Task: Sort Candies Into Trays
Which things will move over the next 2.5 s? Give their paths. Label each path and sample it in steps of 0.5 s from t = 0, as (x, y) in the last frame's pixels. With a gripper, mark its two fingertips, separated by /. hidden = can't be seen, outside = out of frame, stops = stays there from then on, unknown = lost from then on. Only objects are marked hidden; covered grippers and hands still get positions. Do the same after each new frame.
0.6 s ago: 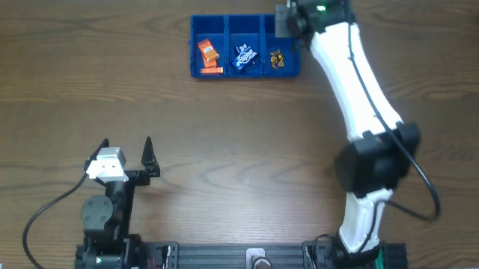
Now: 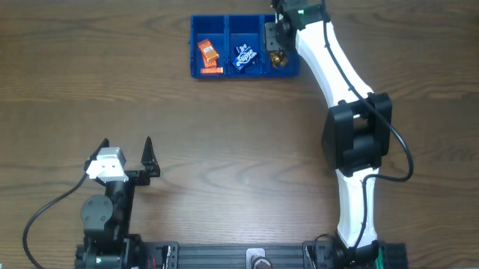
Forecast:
robot's right gripper: (269, 40)/(292, 39) (307, 12)/(348, 11) (338, 111)/(381, 112) (326, 143)/(366, 141) (322, 139)/(362, 133) (322, 139)/(362, 133)

